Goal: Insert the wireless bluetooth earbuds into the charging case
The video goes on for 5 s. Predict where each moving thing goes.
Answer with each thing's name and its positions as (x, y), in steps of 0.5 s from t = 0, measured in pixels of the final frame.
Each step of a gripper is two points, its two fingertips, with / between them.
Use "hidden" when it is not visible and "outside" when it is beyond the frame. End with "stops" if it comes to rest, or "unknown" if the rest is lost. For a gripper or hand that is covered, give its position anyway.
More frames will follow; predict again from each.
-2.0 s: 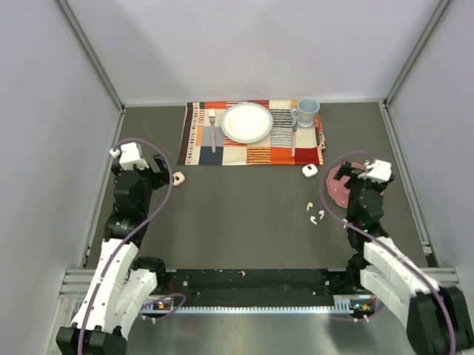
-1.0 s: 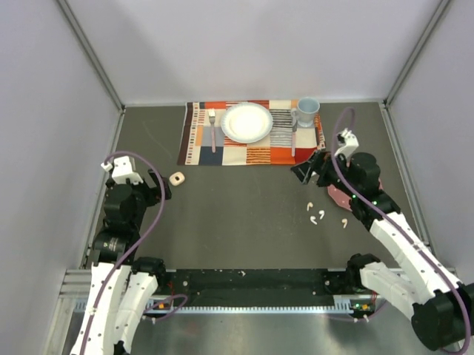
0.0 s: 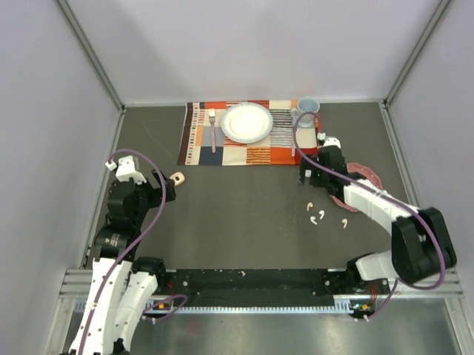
white charging case: (310, 171) (310, 171) (310, 171) (310, 171) (310, 171) (310, 171) hidden (310, 171) (312, 172) (310, 171) (296, 179)
robot's right gripper: (300, 177)/(325, 178) (299, 162)/(321, 170) (301, 163)/(321, 173) (296, 172)/(316, 177) (303, 169)/(324, 180) (308, 171)/(320, 178) (295, 180)/(312, 183) (303, 166)/(325, 173) (305, 168)/(324, 174) (302, 171)/(316, 173) (292, 180)/(305, 179)

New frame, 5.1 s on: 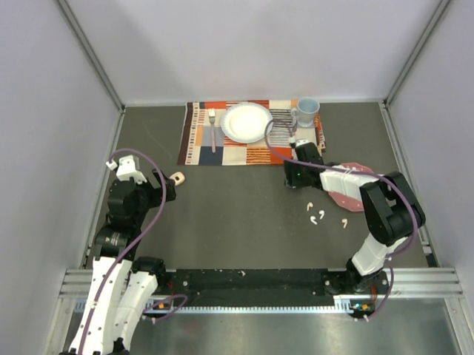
white charging case: (293, 180) (272, 197) (269, 199) (269, 200) (268, 202) (266, 208) (264, 208) (263, 205) (256, 197) (253, 201) (249, 204)
robot's left gripper: (147, 188)/(172, 181) (147, 188)/(172, 181) (147, 188)/(172, 181) (147, 188)/(172, 181) (147, 188)/(173, 181) (147, 188)/(173, 181) (148, 188)/(173, 181) (152, 188)/(177, 182) (161, 184)/(184, 182) (197, 190)/(212, 195) (216, 196)/(226, 207)
robot's right gripper: (287, 184)/(299, 182) (261, 208)/(275, 195) (261, 196)/(284, 195) (262, 197)/(279, 199) (264, 201)/(275, 199) (259, 212)/(269, 203) (258, 210)/(270, 202) (263, 211)/(270, 206) (254, 201)/(259, 192) (255, 208)/(258, 198) (248, 211)/(251, 200)

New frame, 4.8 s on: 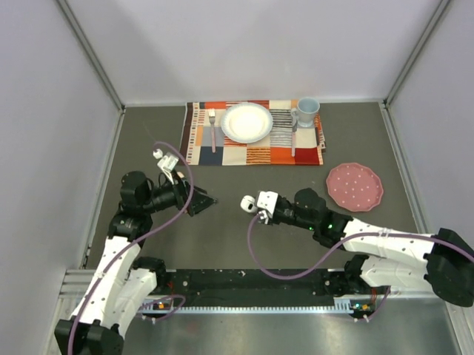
white charging case: (249, 204) (249, 203) (251, 205) (252, 206) (251, 204) (249, 201) (244, 193) (235, 164) (230, 177) (237, 188) (239, 193)
robot's left gripper: (207, 192)/(217, 199) (229, 203)/(240, 213) (238, 199)/(249, 209) (246, 206)/(253, 214) (249, 206)/(255, 212) (251, 206)/(255, 210) (241, 193)/(246, 198) (233, 157)/(239, 162) (228, 177)/(233, 182) (239, 190)/(243, 196) (238, 190)/(243, 196)
robot's right gripper: (249, 210)/(252, 199) (249, 209)/(252, 199) (250, 212)/(253, 201) (250, 212)/(253, 201) (251, 213)/(254, 203) (252, 212)/(255, 202) (247, 204)/(262, 183) (259, 118)/(279, 120) (262, 161)/(273, 173) (246, 168)/(257, 179) (243, 174)/(253, 188)

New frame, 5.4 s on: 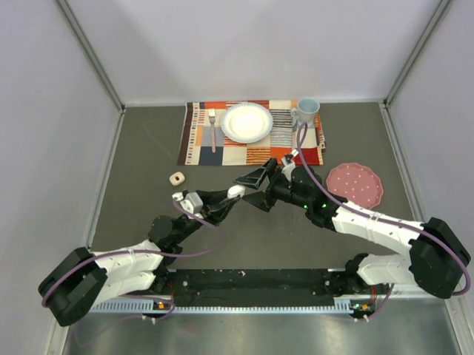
robot's left gripper: (235, 190)/(239, 196) (235, 190)/(239, 195) (235, 189)/(239, 194) (235, 189)/(239, 194) (235, 188)/(239, 193) (235, 188)/(239, 194) (235, 187)/(239, 193) (235, 186)/(241, 195) (236, 184)/(244, 195) (240, 191)/(248, 202) (233, 187)/(242, 198)
robot's right gripper: (235, 181)/(243, 197) (236, 182)/(239, 195) (236, 182)/(239, 193) (236, 184)/(238, 195) (236, 186)/(238, 193) (235, 184)/(237, 193) (235, 184)/(237, 192) (236, 184)/(238, 191) stops

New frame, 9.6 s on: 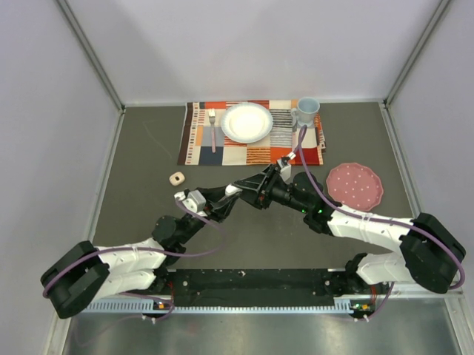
white charging case: (233, 190) (234, 192) (237, 196) (240, 200) (240, 202) (239, 203) (237, 203) (231, 200) (226, 197) (221, 196) (216, 195)
robot's left gripper: (235, 184)/(241, 191) (236, 186)/(241, 191) (233, 185)/(237, 191) (242, 197)/(245, 203) (242, 197)/(245, 203) (242, 199)/(245, 206) (242, 203)/(244, 211) (236, 198)/(239, 206) (230, 196)/(234, 204) (227, 194)/(231, 202) (221, 193)/(225, 201)
robot's right gripper: (233, 185)/(235, 192) (233, 182)/(236, 194) (245, 177)/(258, 180) (250, 189)/(266, 175) (246, 205)/(260, 189) (244, 202)/(260, 187) (242, 192)/(258, 180) (256, 179)/(274, 171) (310, 180)/(333, 187) (320, 205)/(334, 209) (321, 210)/(331, 214)

